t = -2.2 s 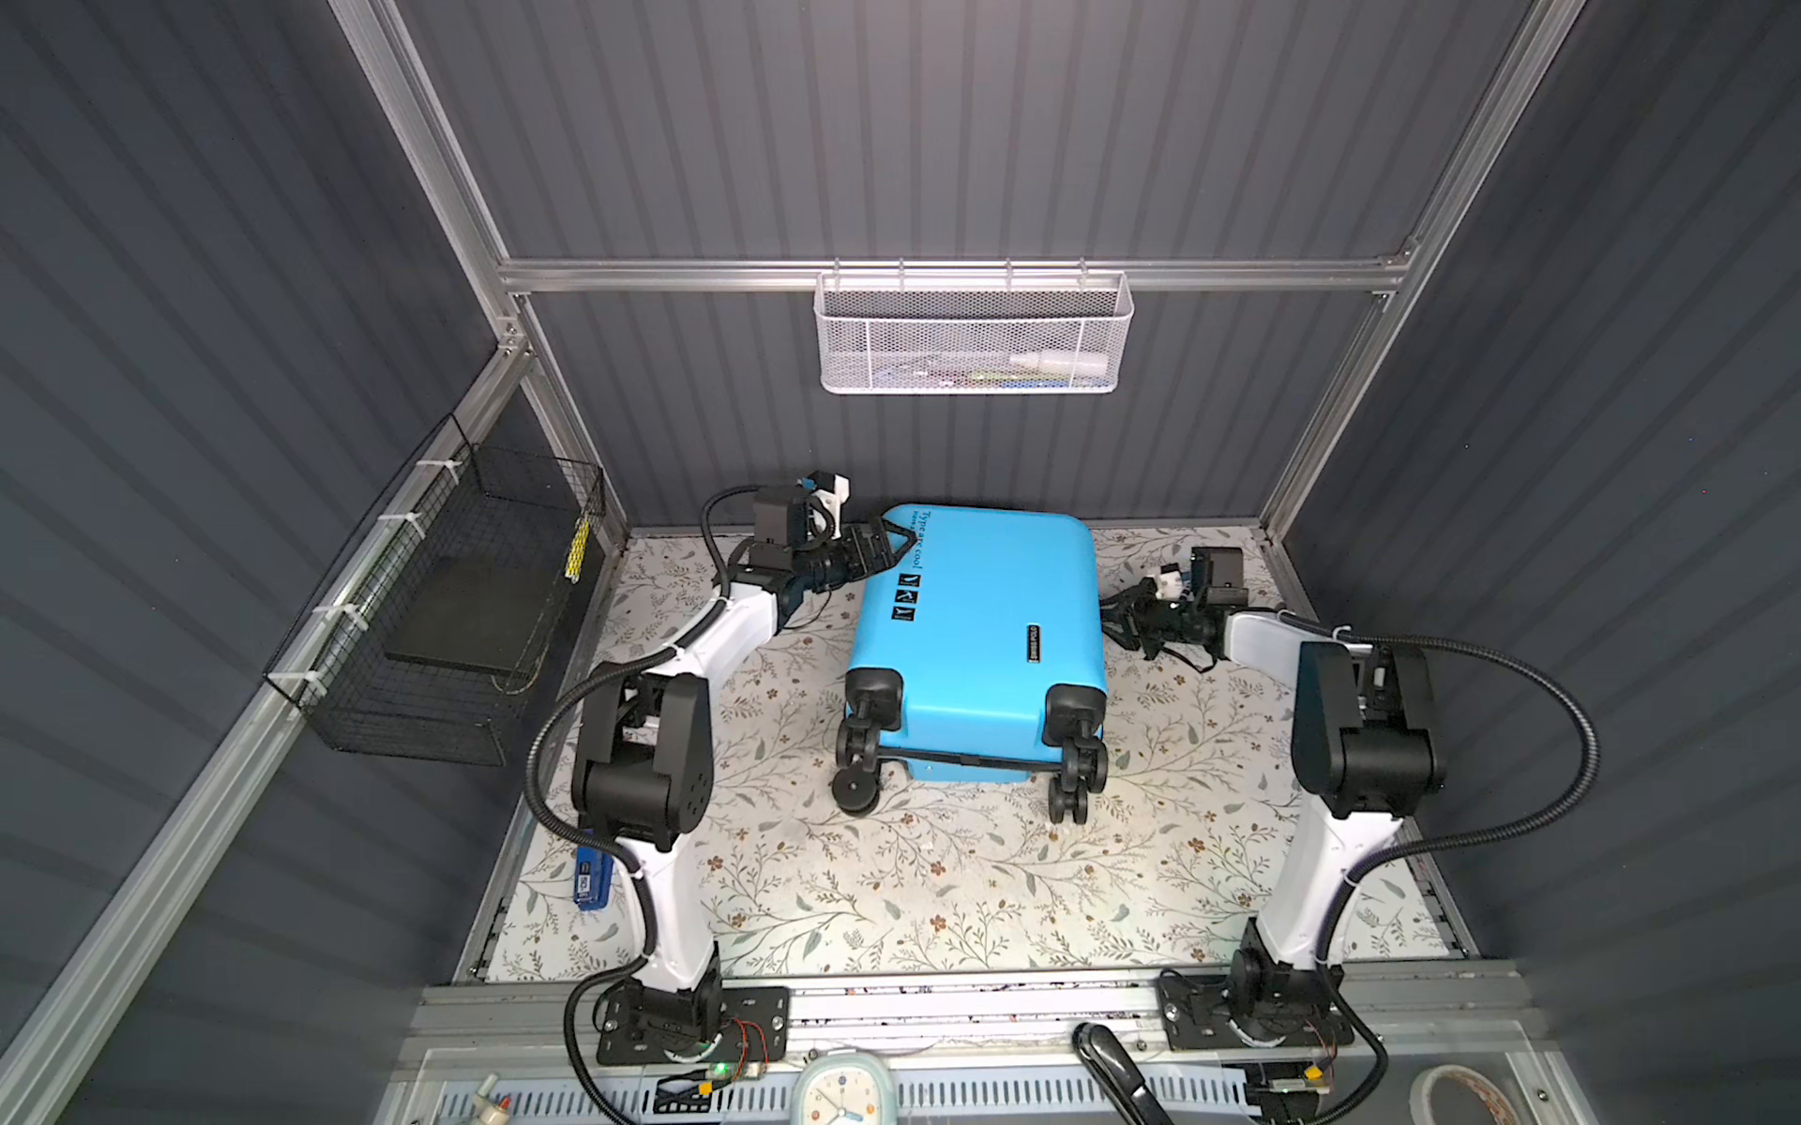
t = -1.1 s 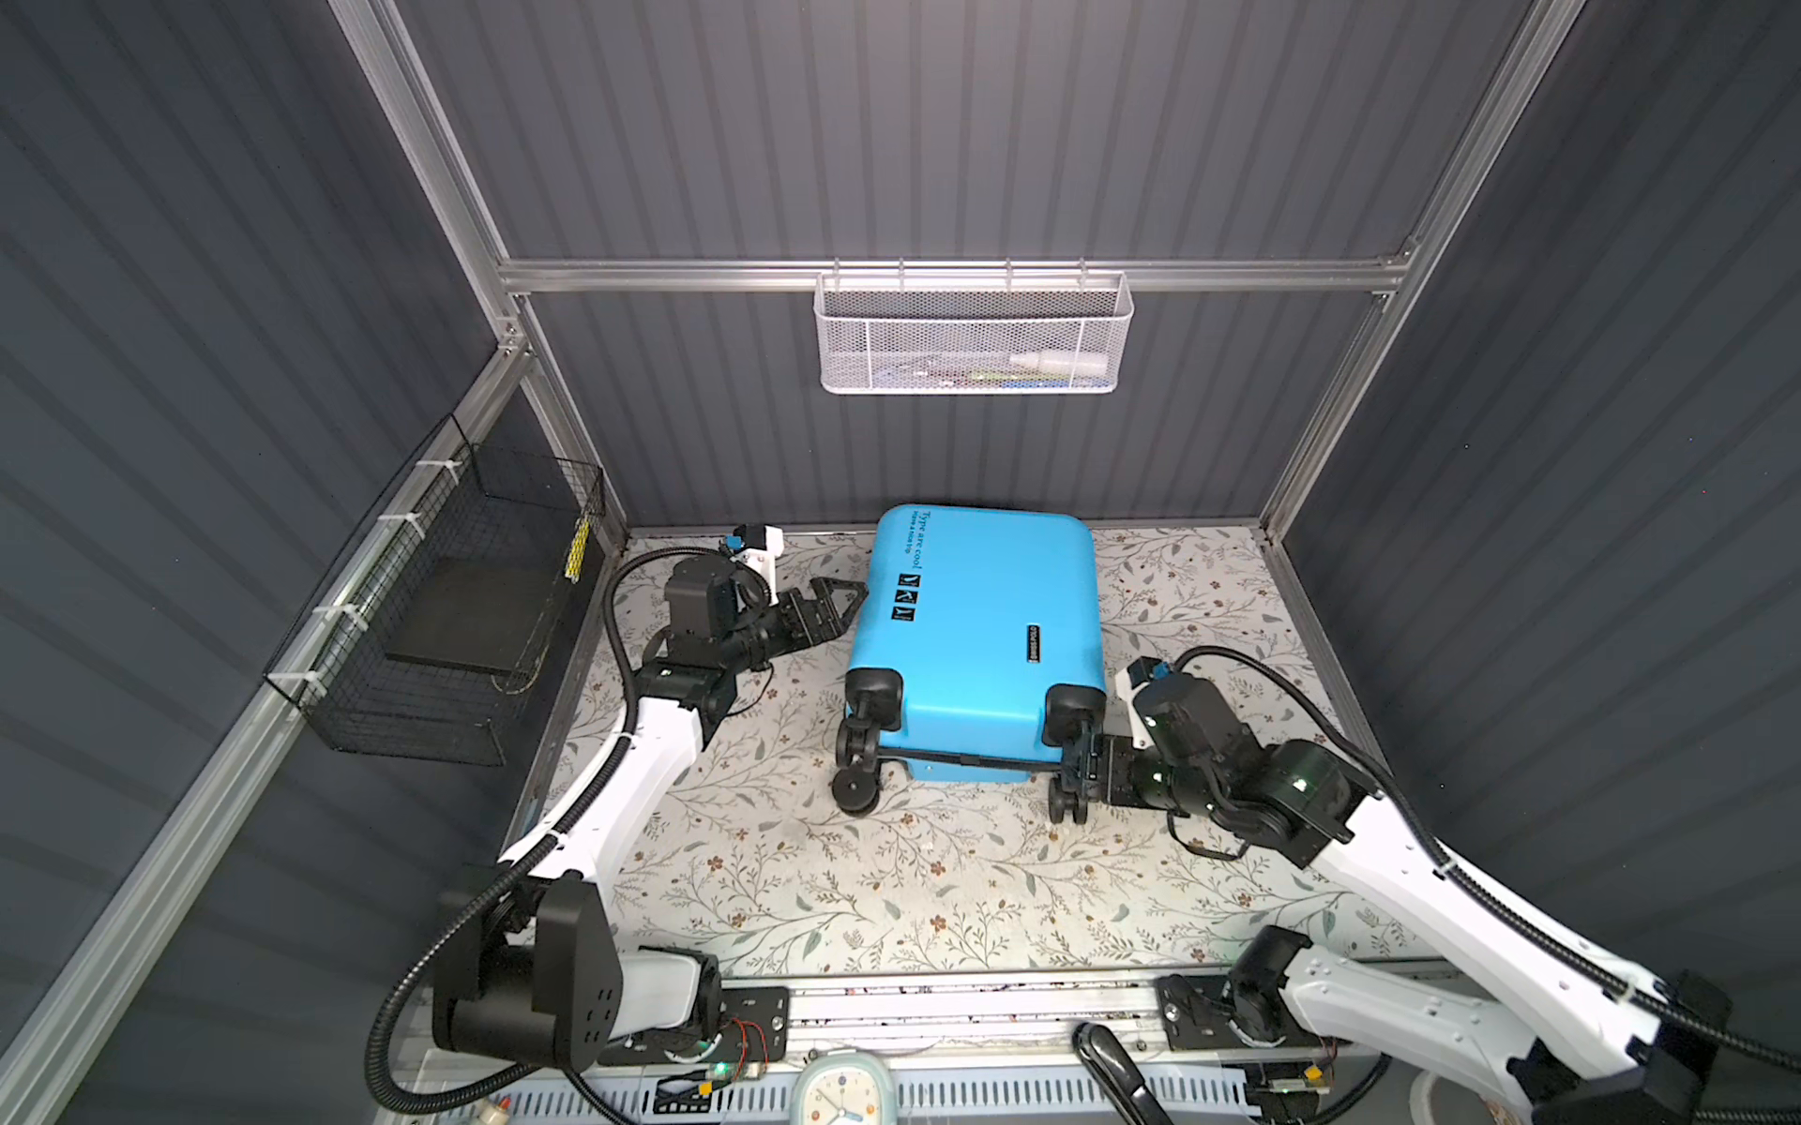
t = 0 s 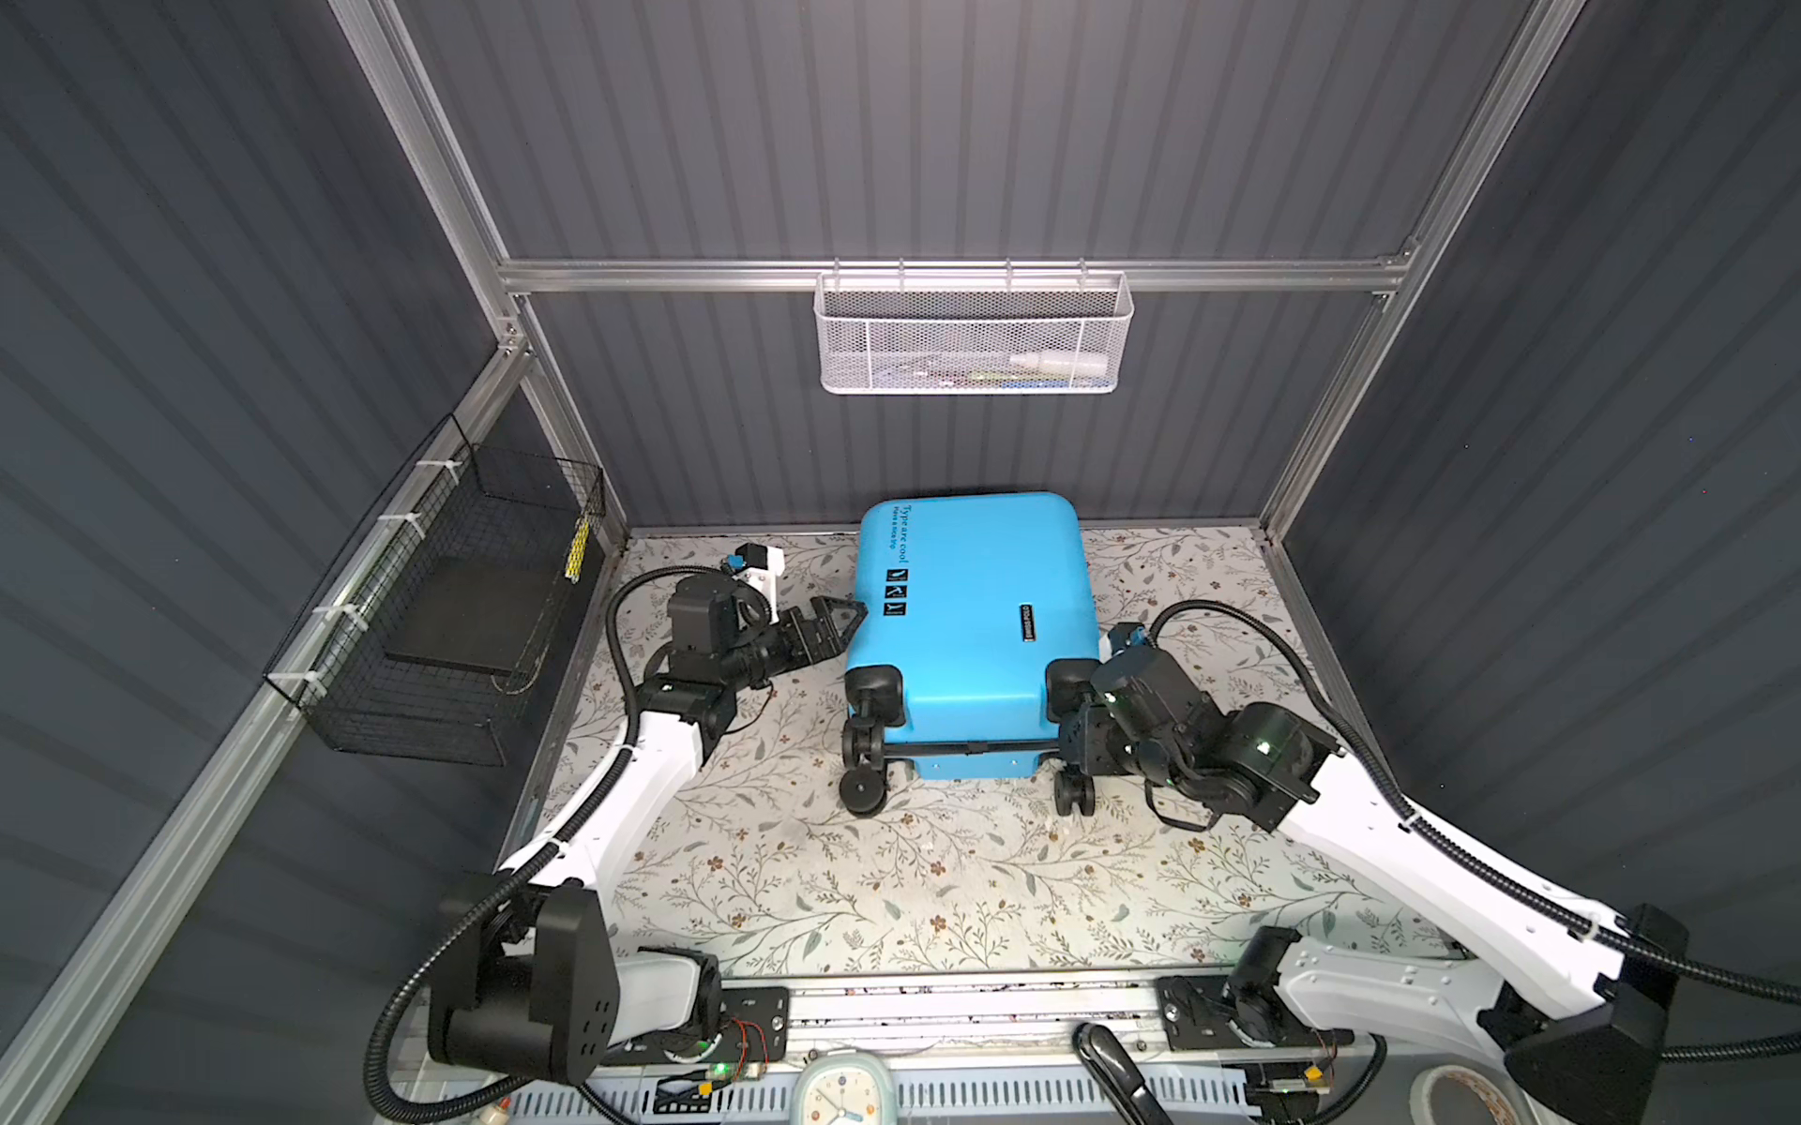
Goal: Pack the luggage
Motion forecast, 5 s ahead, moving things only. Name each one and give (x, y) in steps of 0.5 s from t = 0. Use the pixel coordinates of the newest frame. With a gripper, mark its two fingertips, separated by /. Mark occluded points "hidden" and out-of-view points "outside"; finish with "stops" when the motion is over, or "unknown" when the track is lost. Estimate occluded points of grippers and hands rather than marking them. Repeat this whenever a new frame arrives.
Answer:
robot's left gripper: (816, 625)/(862, 608) (792, 629)/(844, 612) (753, 741)/(810, 716) (771, 759)/(824, 740) (809, 766)/(860, 773) (840, 739)/(870, 752) (854, 724)/(873, 735) (864, 728)/(874, 734) (852, 707)/(864, 713) (833, 705)/(856, 715) (825, 694)/(856, 699)
robot's right gripper: (1073, 725)/(1103, 725) (1073, 725)/(1102, 725) (1076, 708)/(1103, 711) (1088, 696)/(1115, 699) stops

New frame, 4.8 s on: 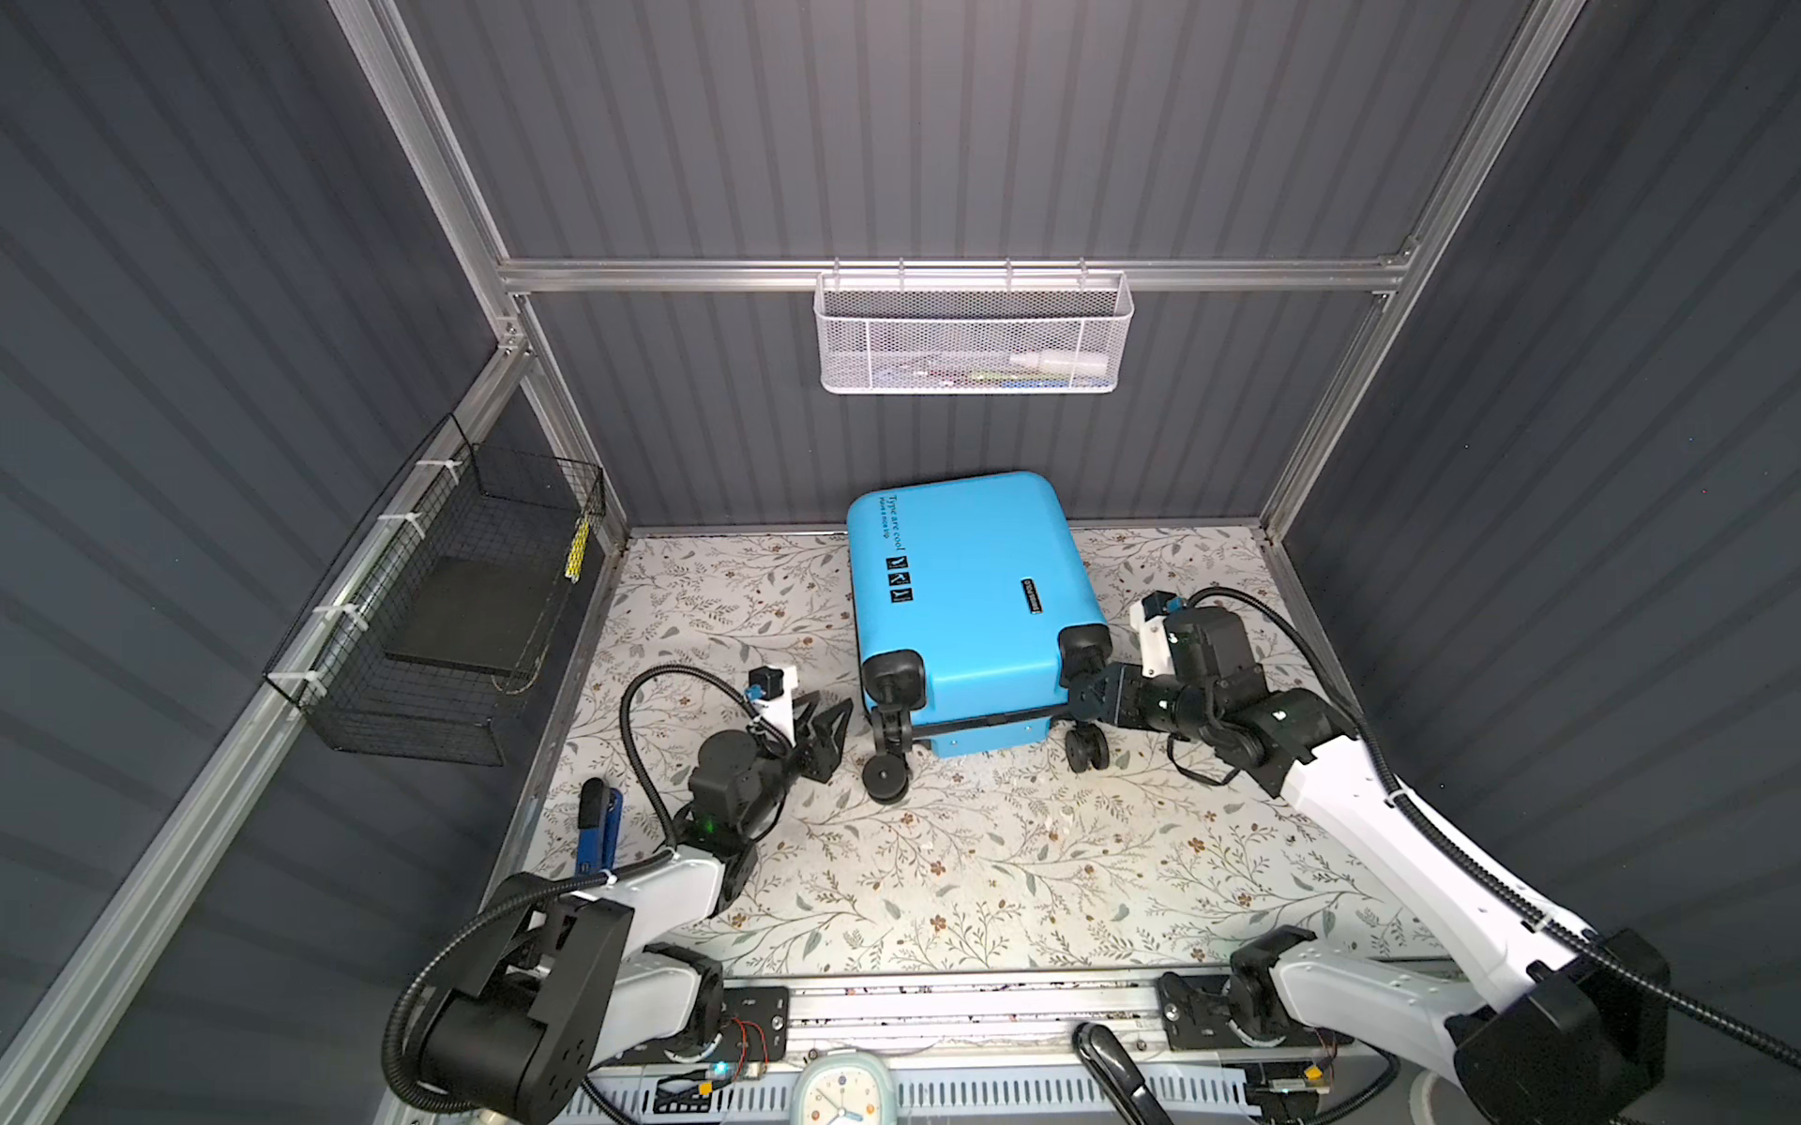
robot's left gripper: (819, 697)/(851, 705) (834, 697)/(865, 700) (840, 705)/(868, 706) (847, 717)/(875, 720) (823, 735)/(850, 733) (831, 749)/(861, 751) (853, 743)/(882, 751) (852, 723)/(882, 730) (782, 721)/(817, 720) (841, 743)/(874, 749) (855, 725)/(885, 730)

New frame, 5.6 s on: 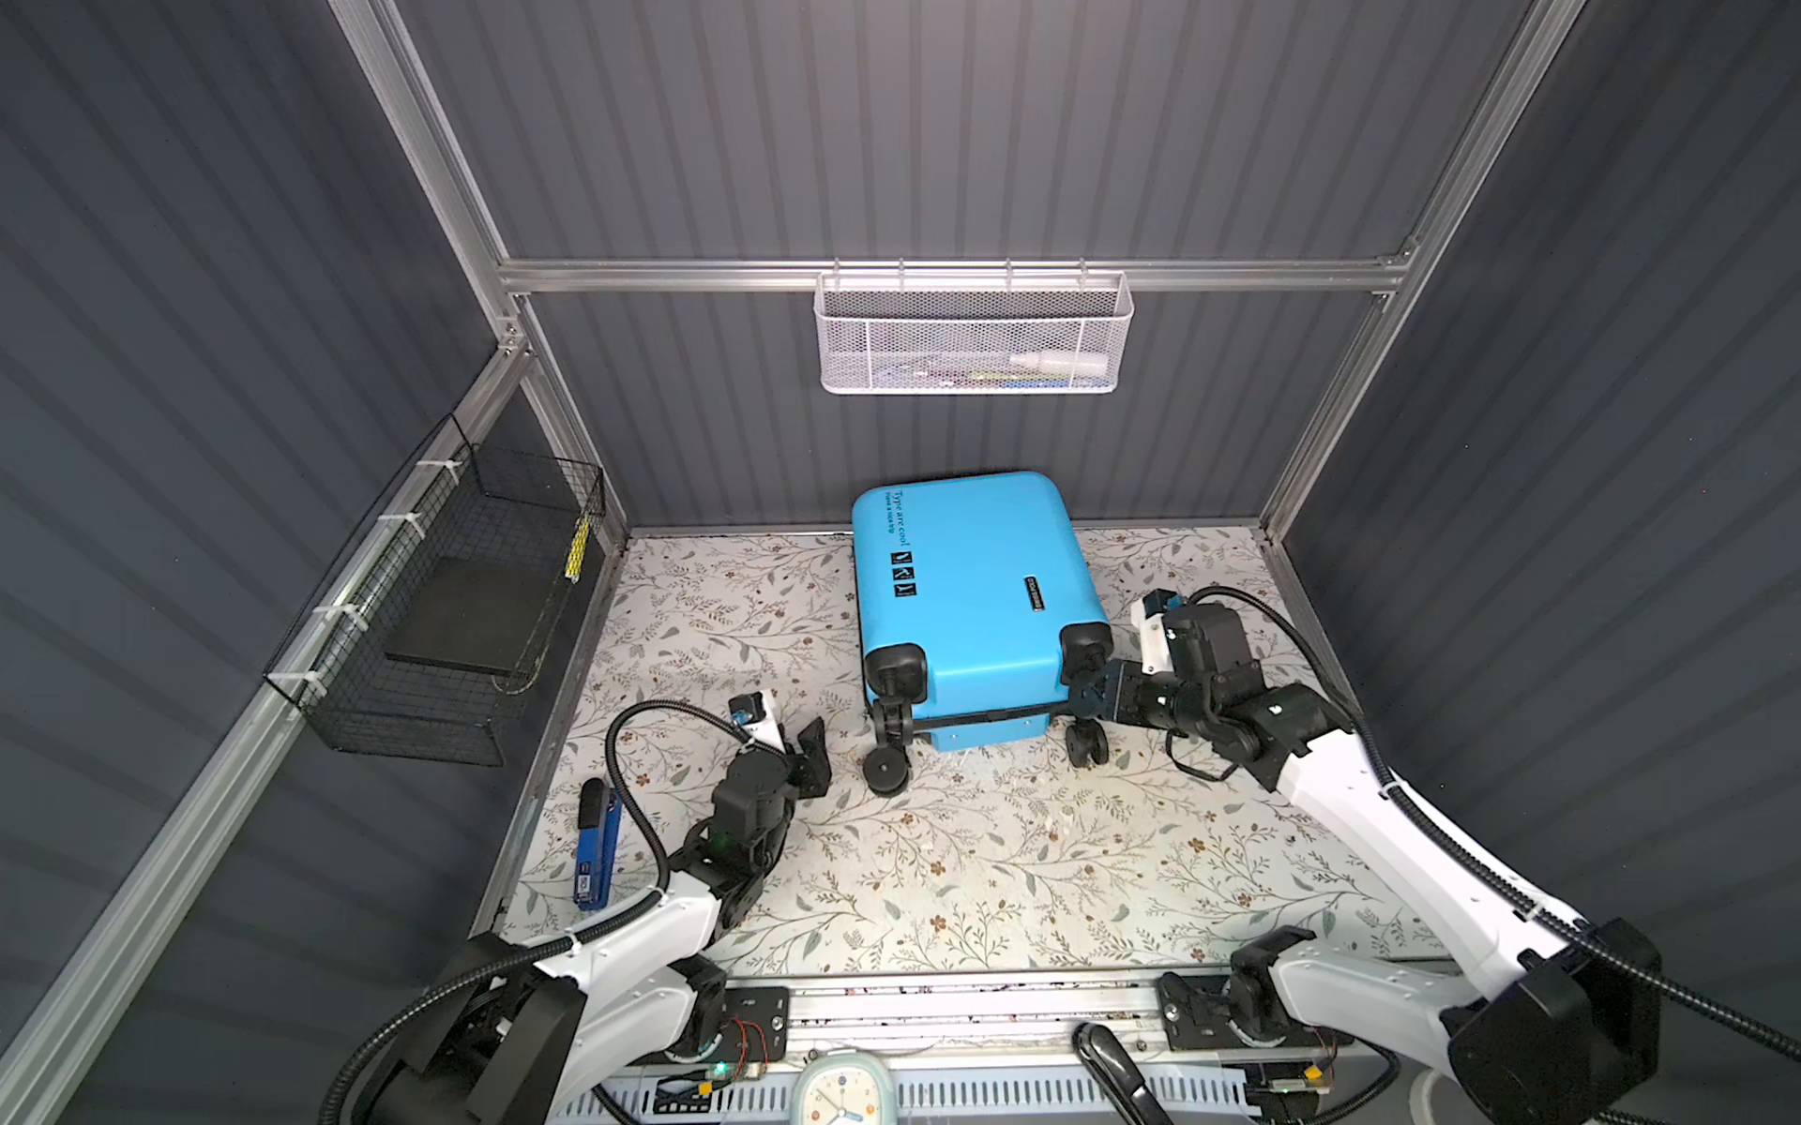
robot's left gripper: (783, 728)/(820, 723) (836, 741)/(873, 750) (852, 722)/(882, 736) (847, 709)/(867, 719) (856, 712)/(870, 719) (859, 712)/(869, 719) (866, 715)/(867, 715) (871, 730)/(872, 730) (880, 750)/(882, 751) stops

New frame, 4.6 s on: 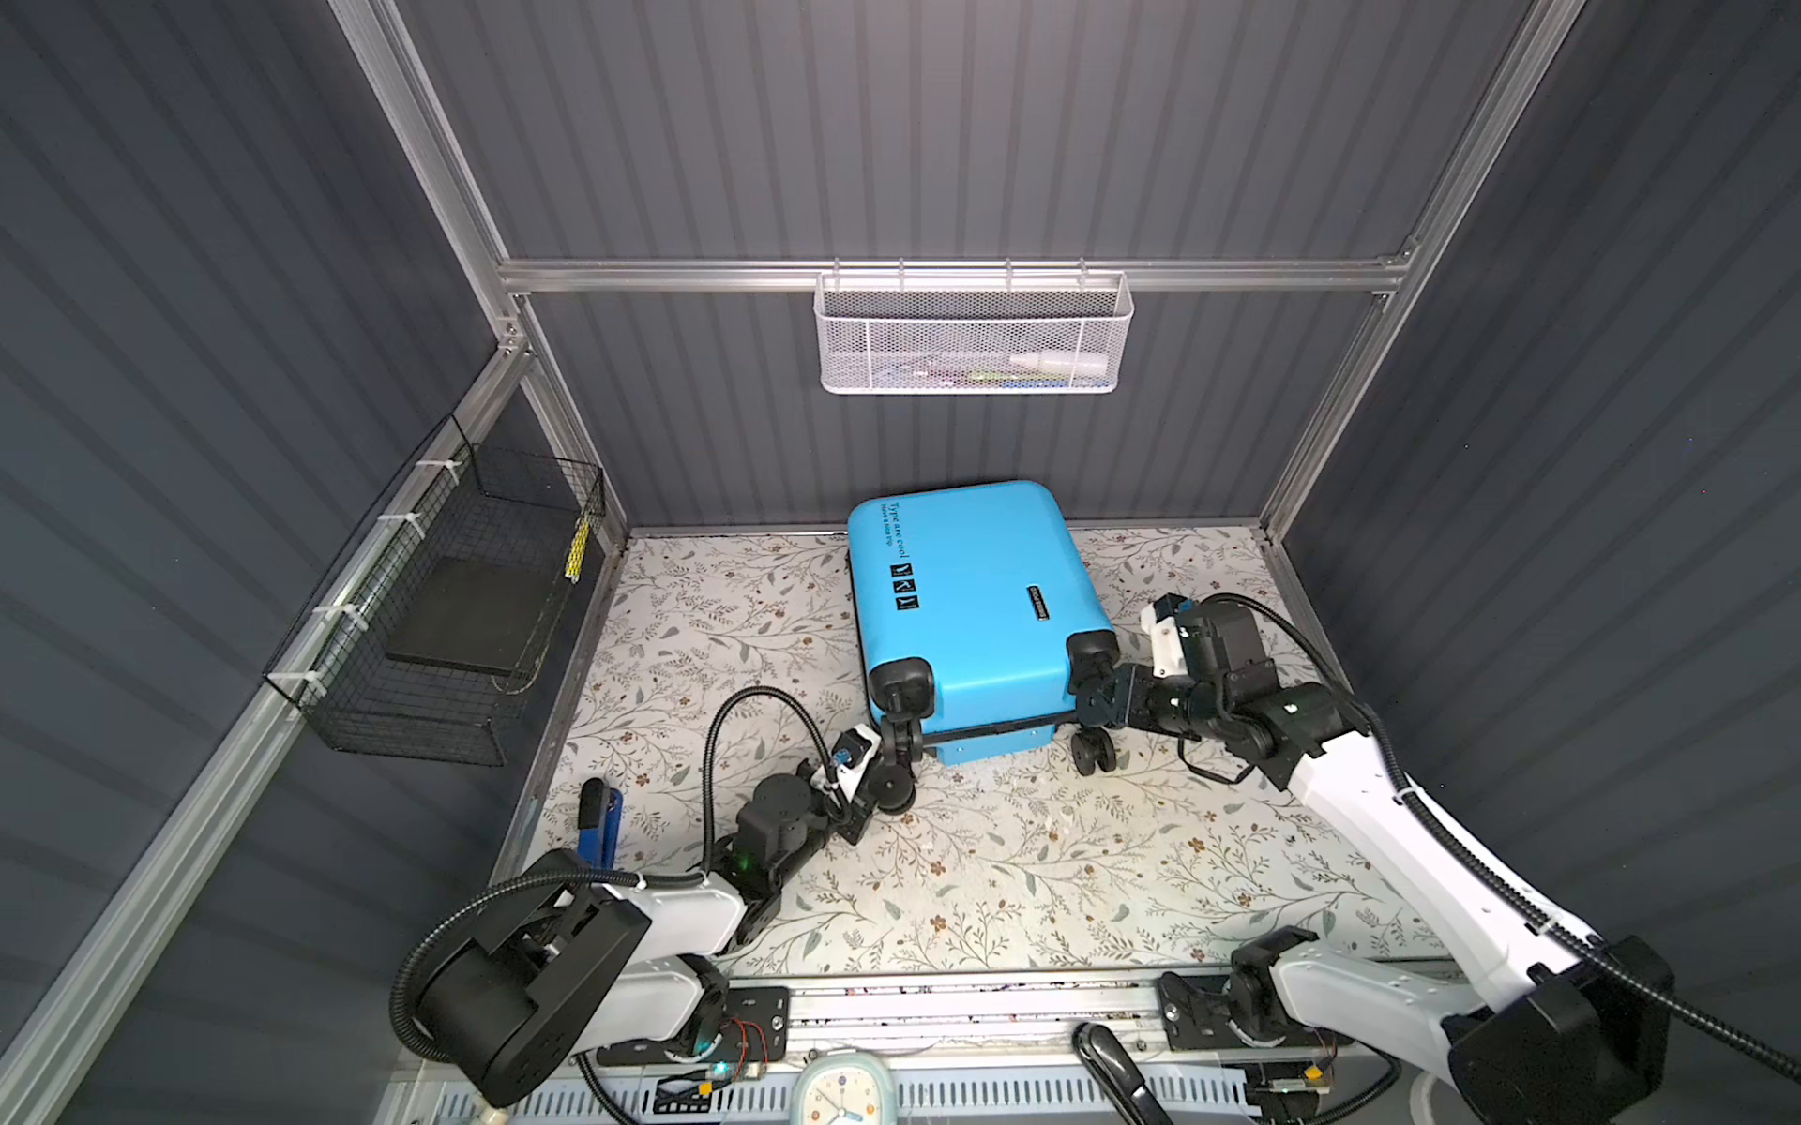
blue wheeled suitcase: (977, 624) (978, 624) (980, 623) (989, 622) (996, 623) (992, 626) (987, 627) (978, 628) (975, 628) (948, 636) (921, 640)
robot's left gripper: (879, 755)/(881, 756) (896, 758)/(898, 759) (916, 760)/(917, 761) (947, 752)/(948, 753) (947, 757)/(948, 759) (950, 764)/(950, 766) (960, 760)/(960, 761) (1005, 749)/(1006, 750) (1012, 746)/(1013, 747) (978, 759)/(993, 781) (971, 763)/(994, 792)
robot's right gripper: (1095, 692)/(1119, 697) (1099, 689)/(1124, 694) (1100, 686)/(1127, 690) (1116, 680)/(1145, 683) (1122, 676)/(1152, 679) (1120, 682)/(1149, 685) (1109, 690)/(1140, 692) (1104, 685)/(1134, 687) (1106, 684)/(1136, 686) (1079, 691)/(1107, 693) (1065, 684)/(1092, 686)

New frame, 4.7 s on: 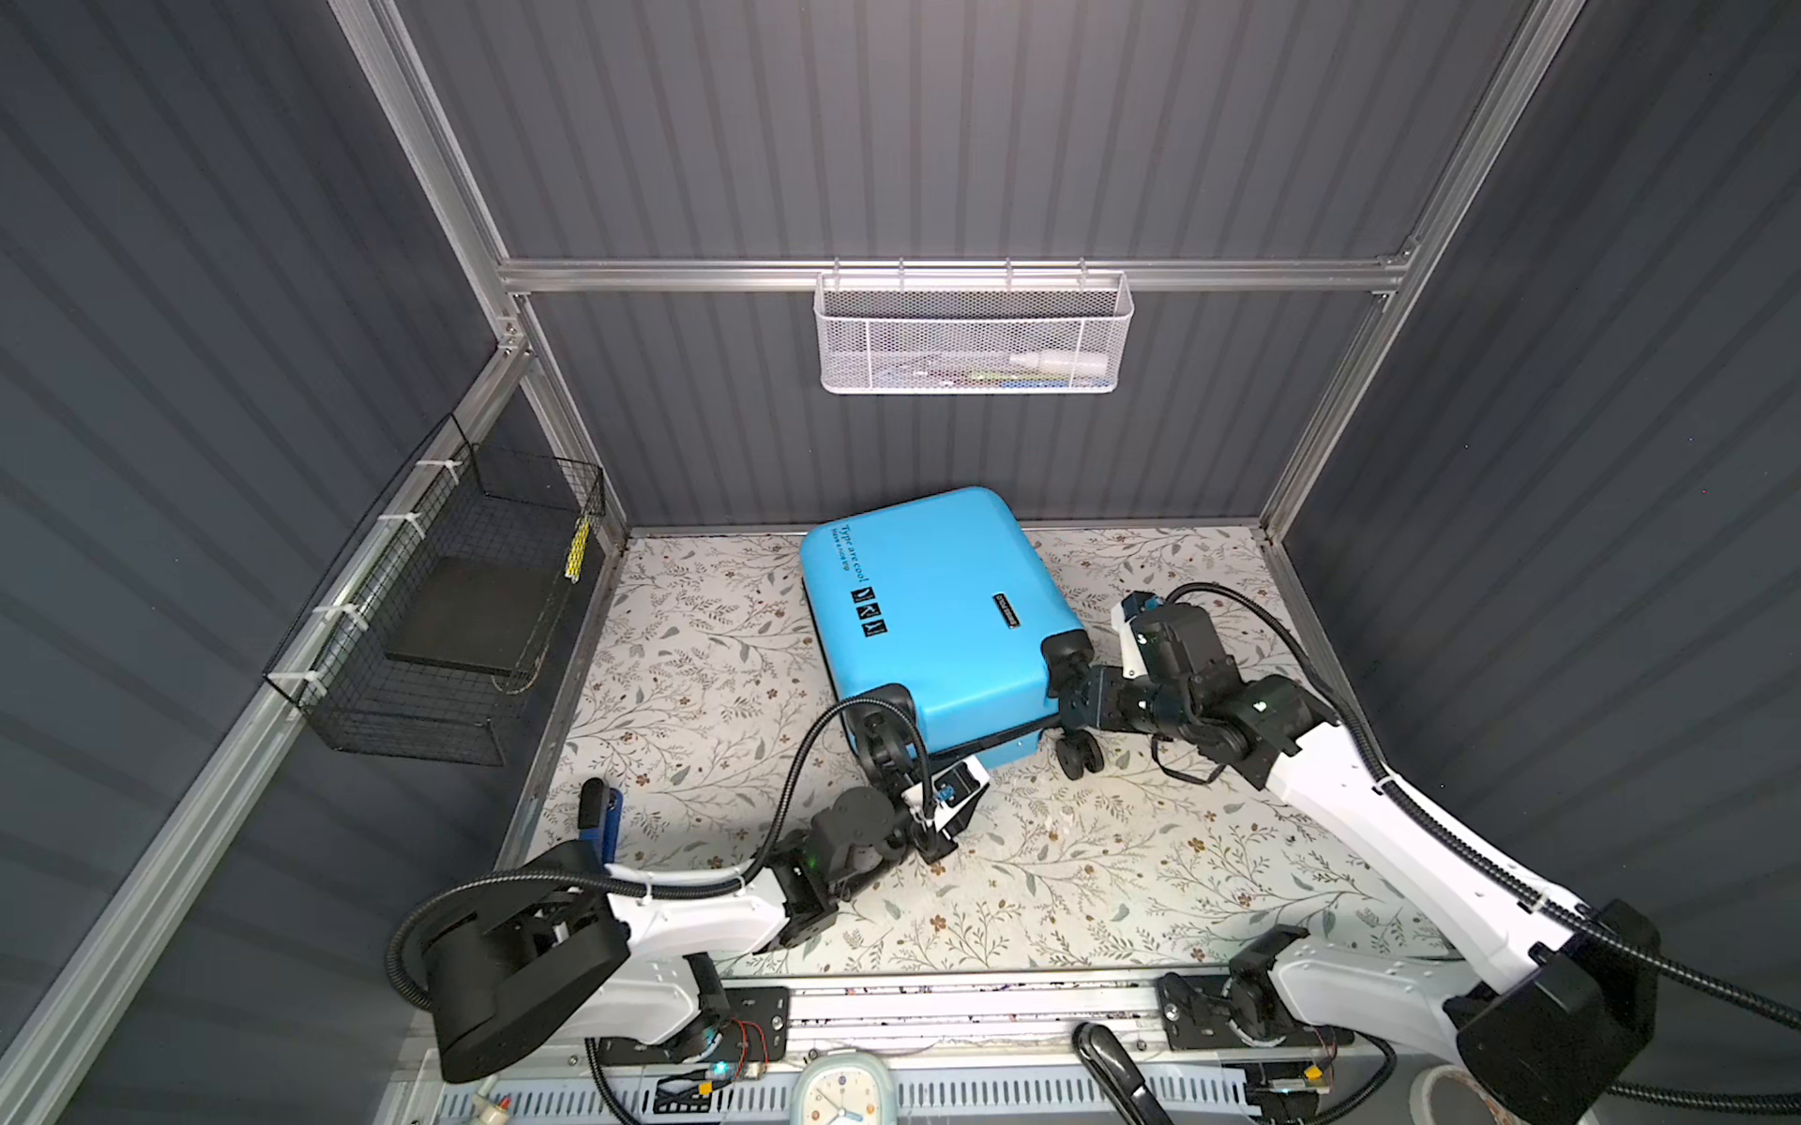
blue wheeled suitcase: (943, 638) (906, 640) (884, 645) (881, 647) (881, 647) (881, 647) (881, 647) (881, 647) (882, 647) (920, 636) (960, 624)
robot's left gripper: (969, 760)/(988, 787) (966, 765)/(1002, 805) (928, 799)/(972, 832) (891, 800)/(937, 827) (869, 815)/(913, 841) (823, 766)/(872, 793) (728, 675)/(824, 673) (689, 611)/(776, 593) (707, 601)/(762, 568) (791, 564)/(835, 540) (850, 514)/(894, 498)
robot's right gripper: (1073, 692)/(1101, 695) (1059, 679)/(1085, 681) (1038, 682)/(1062, 685) (1035, 683)/(1058, 686) (1034, 680)/(1056, 684) (1034, 680)/(1056, 683) (1034, 681)/(1056, 684) (1034, 679)/(1055, 683) (1034, 681)/(1055, 684) (1047, 696)/(1068, 699) (1062, 701)/(1084, 708)

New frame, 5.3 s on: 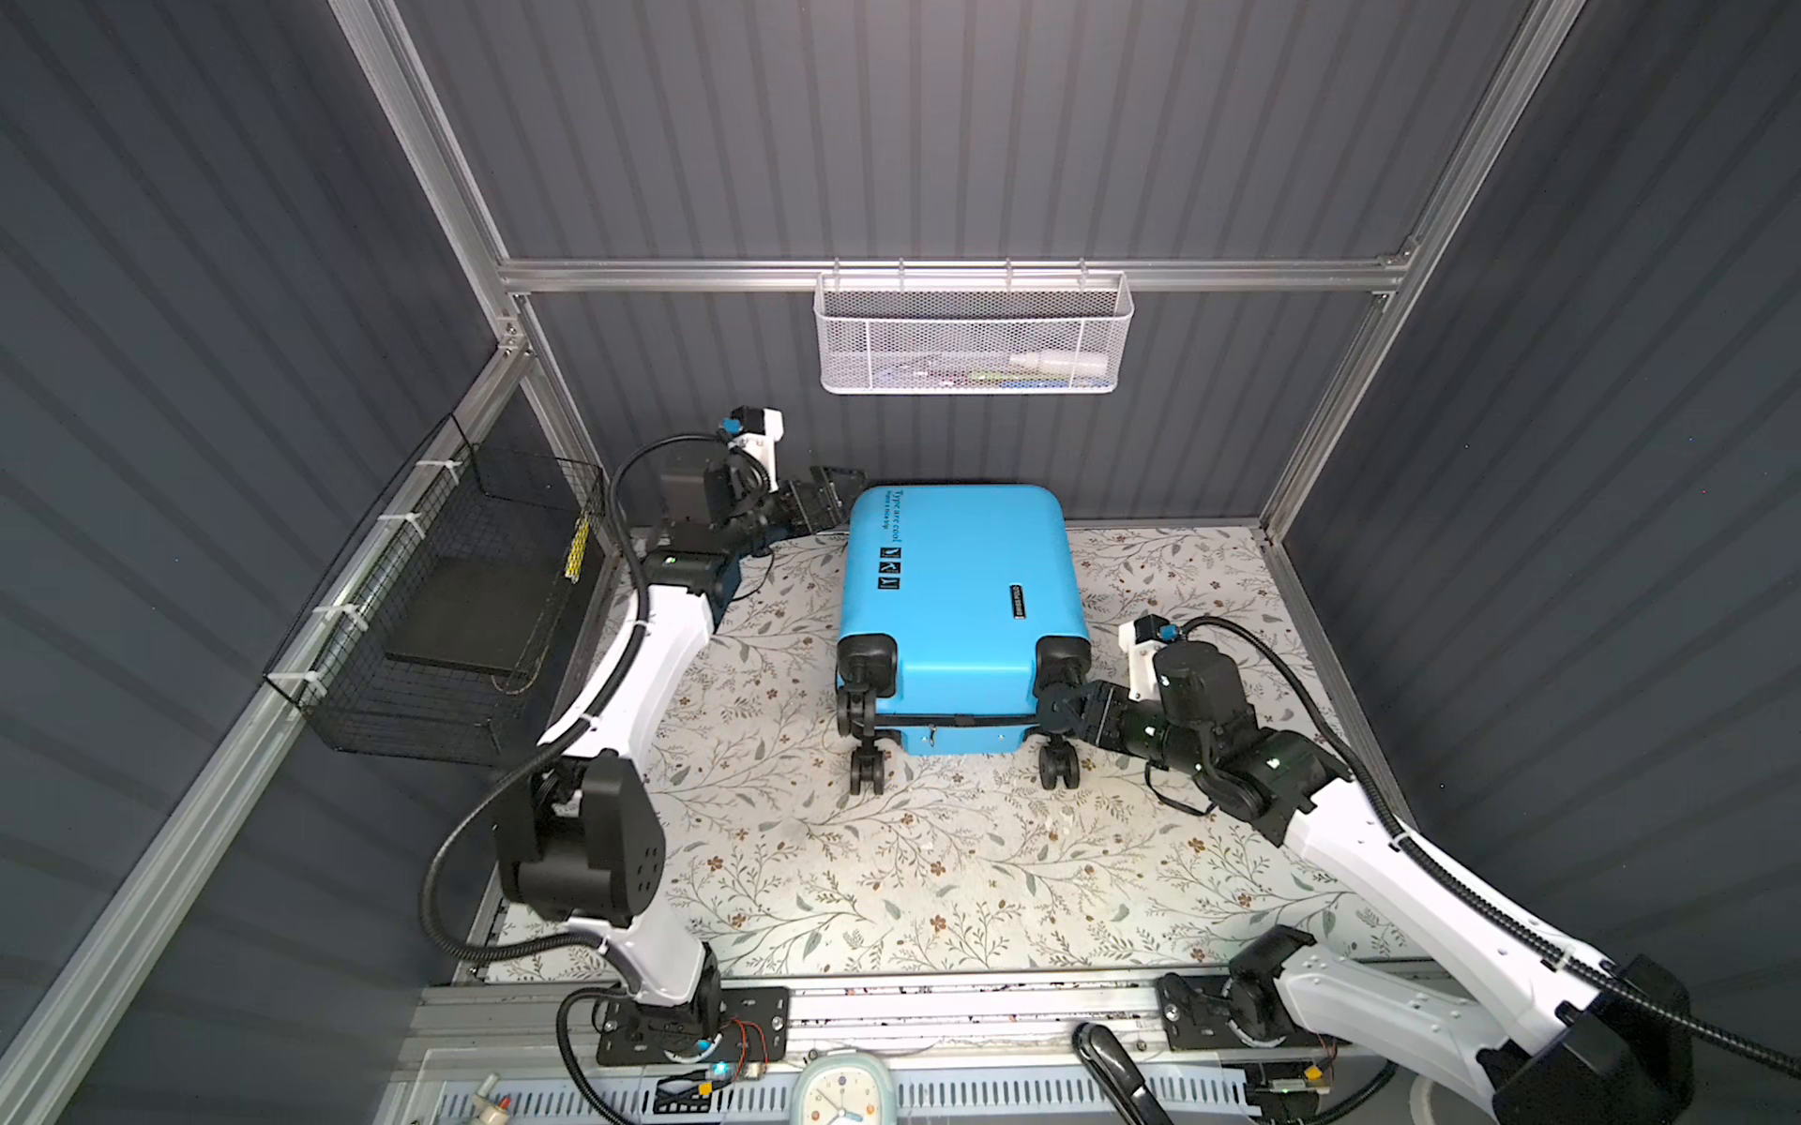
robot's left gripper: (815, 488)/(861, 475) (798, 553)/(807, 527) (811, 607)/(865, 622) (916, 761)/(975, 795) (921, 782)/(988, 814) (929, 767)/(978, 783) (924, 749)/(958, 759) (929, 745)/(958, 753) (938, 743)/(960, 749) (946, 739)/(953, 741) (940, 743)/(942, 743)

